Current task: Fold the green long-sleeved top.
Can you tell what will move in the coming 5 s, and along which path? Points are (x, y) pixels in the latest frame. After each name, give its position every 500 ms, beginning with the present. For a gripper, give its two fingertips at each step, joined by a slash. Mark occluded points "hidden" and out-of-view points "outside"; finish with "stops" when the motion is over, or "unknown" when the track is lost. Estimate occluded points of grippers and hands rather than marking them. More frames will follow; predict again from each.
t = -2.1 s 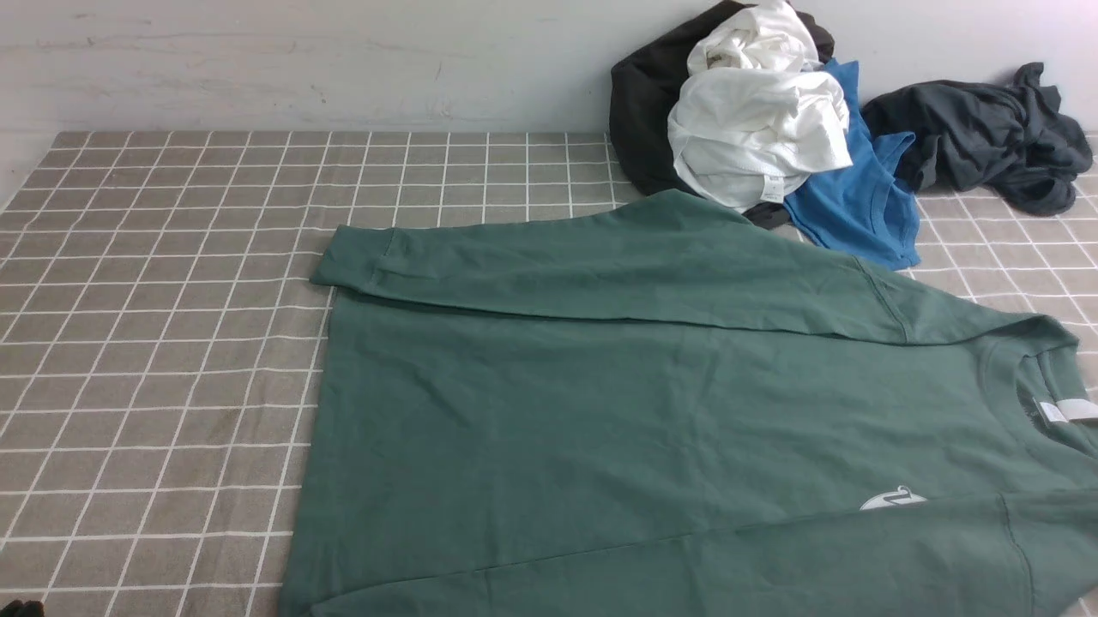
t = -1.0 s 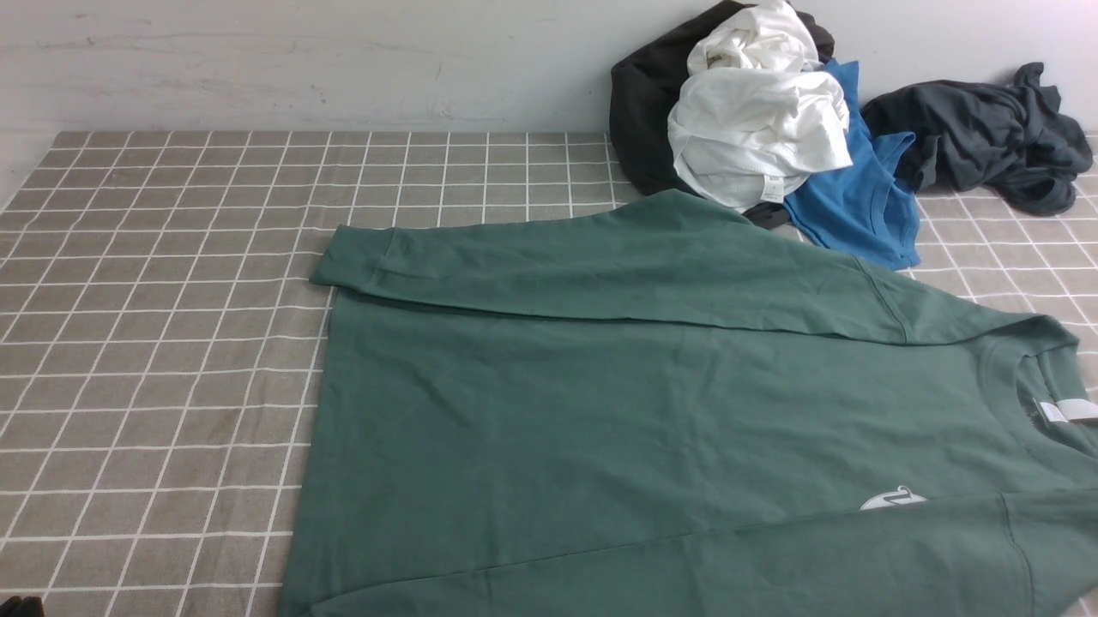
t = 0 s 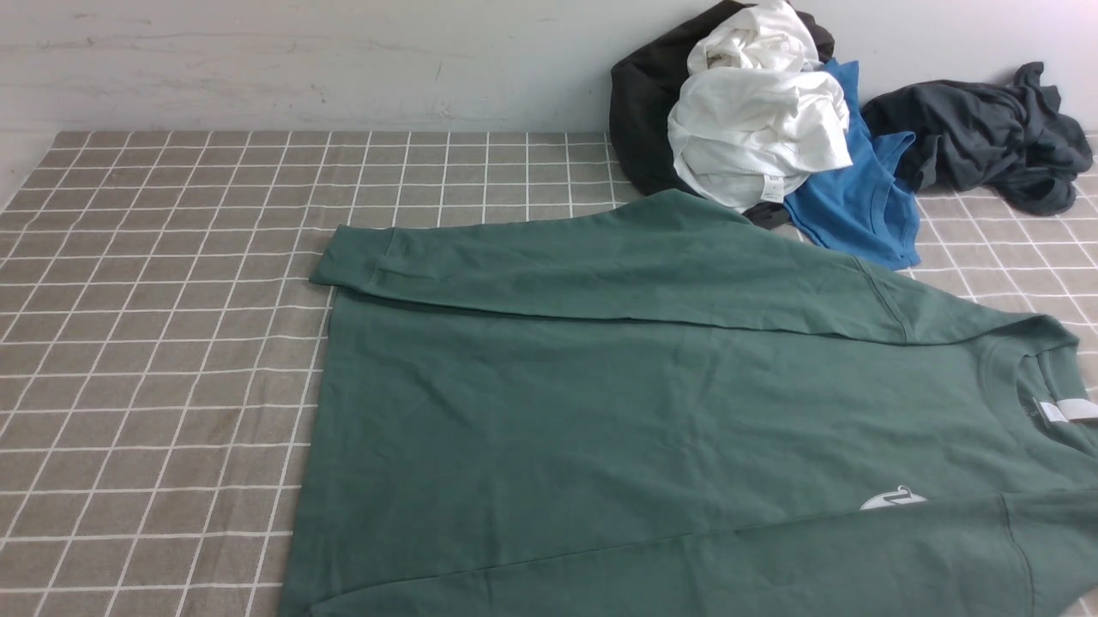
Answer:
robot's left gripper: outside (62, 424)/(62, 424) outside outside (262, 460)/(268, 461) (201, 603)/(209, 605) (193, 598)/(209, 603) outside outside (185, 563)/(187, 563) (260, 306)/(264, 307)
robot's right gripper: outside outside (920, 516)/(921, 516) (902, 519)/(903, 519) (902, 513)/(902, 512) (900, 512)/(900, 512) (895, 514)/(896, 514) stops

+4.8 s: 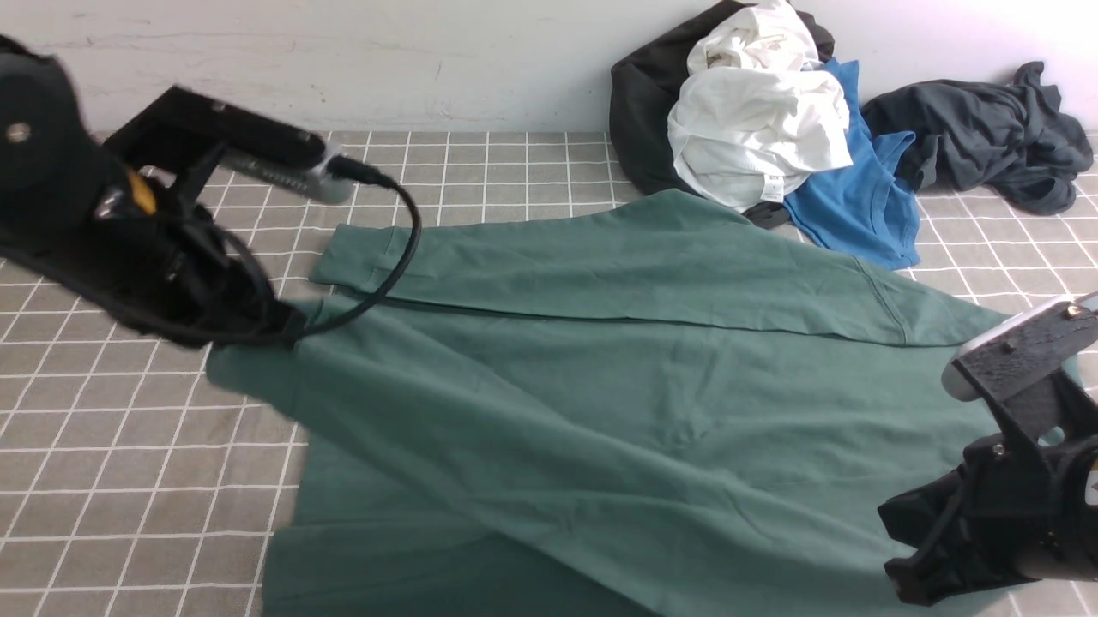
robot's left gripper: (229, 333)/(230, 333) (229, 361)/(268, 374) (285, 382)/(330, 393) (299, 359)/(344, 370) (313, 318)/(357, 329) (306, 269)/(364, 272) (329, 267)/(345, 267) (312, 242)/(315, 242) (256, 447)/(290, 455) outside outside
robot's right gripper: (894, 519)/(895, 519) (897, 504)/(898, 503) (913, 479)/(964, 478) (950, 466)/(951, 466) (1024, 437)/(1025, 438) (974, 432)/(1023, 433) (874, 472)/(912, 464) (943, 430)/(982, 419) (946, 439)/(984, 426) (839, 482)/(866, 461) (828, 486)/(854, 463)

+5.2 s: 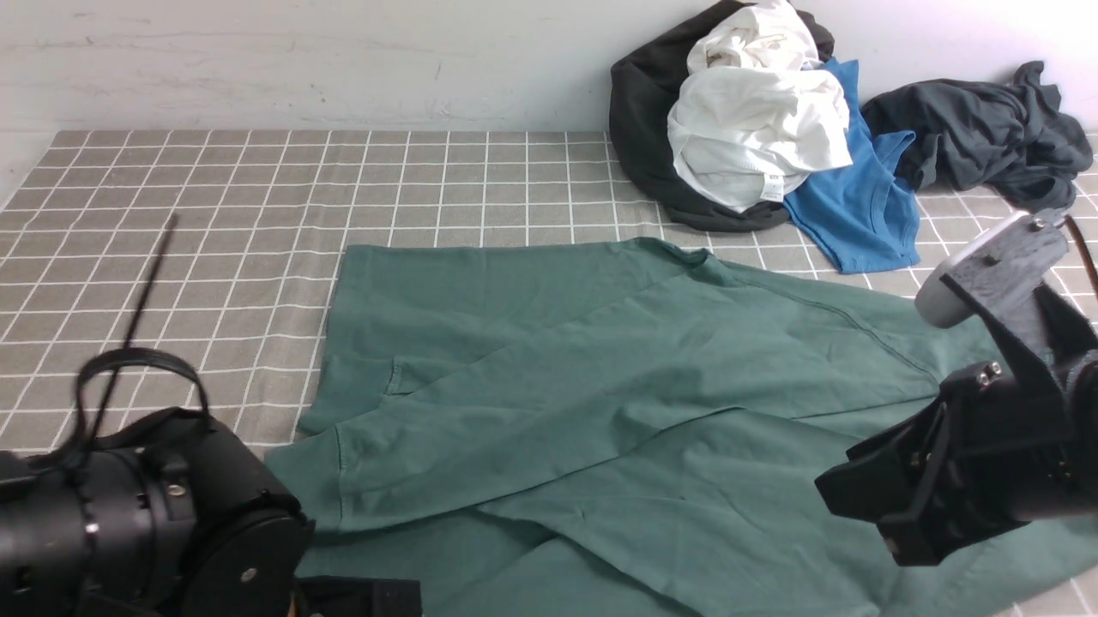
green long-sleeved top: (667, 452) (640, 471) (640, 471) (623, 427) (606, 382) (595, 348) (612, 355) stops
robot's left gripper: outside outside outside outside (206, 478)/(210, 481) (275, 209)/(280, 211) (261, 174)/(308, 185) (284, 169)/(295, 171) (105, 263)/(105, 263) (85, 535)/(85, 535) (116, 465)/(116, 465)
robot's right gripper: (829, 488)/(854, 465) (900, 602)/(909, 540) outside/(1013, 606) outside/(993, 561) (960, 421)/(961, 418) (840, 277)/(844, 273) (778, 233)/(813, 215) (616, 332)/(616, 332) (655, 229)/(656, 229) (992, 370)/(993, 370) (1008, 368)/(1067, 378)

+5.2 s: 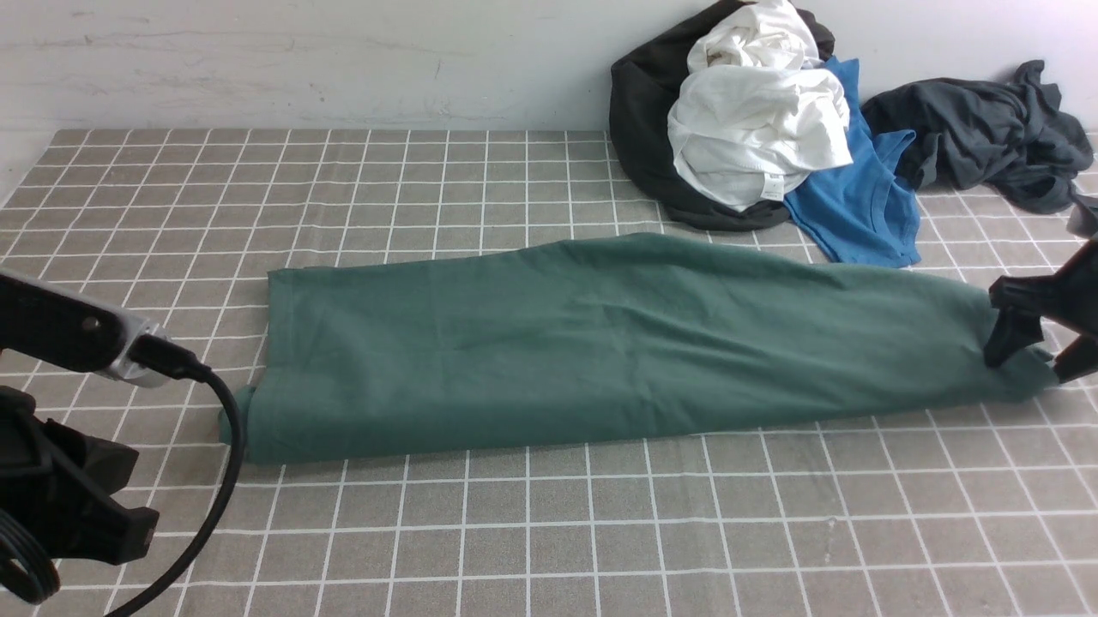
green long-sleeved top: (616, 350) (682, 343) (718, 345) (630, 359) stops
robot's left gripper: (117, 465)/(117, 465) (110, 470)/(110, 470) (146, 457)/(146, 457) (154, 486)/(154, 486) (113, 565)/(113, 565) (71, 538)/(71, 538) (75, 541)/(75, 541) (75, 541)/(75, 541) (79, 547)/(79, 547) stops
robot's right gripper: (986, 366)/(1047, 380) outside (757, 166)/(768, 165) (455, 291)/(490, 285) (483, 355)/(487, 353) (529, 244)/(529, 244) (794, 384)/(794, 384) (844, 610)/(844, 610) (1053, 494)/(1053, 494) outside outside

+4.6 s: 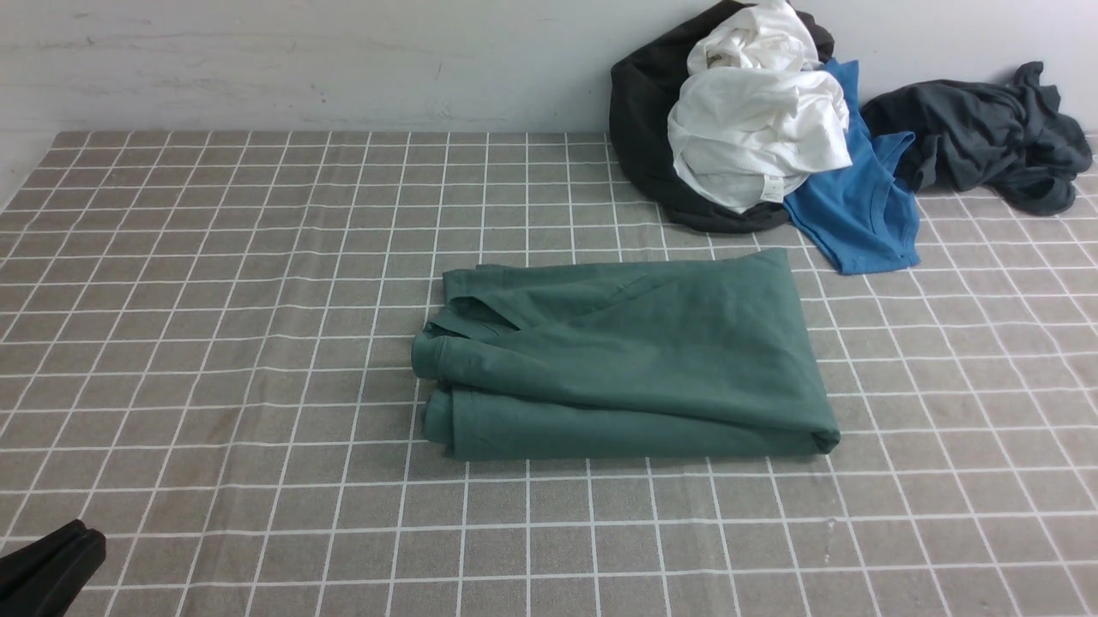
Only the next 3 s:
robot's left gripper: (82, 551)/(82, 551) (82, 551)/(82, 551) (33, 577)/(33, 577) outside stops

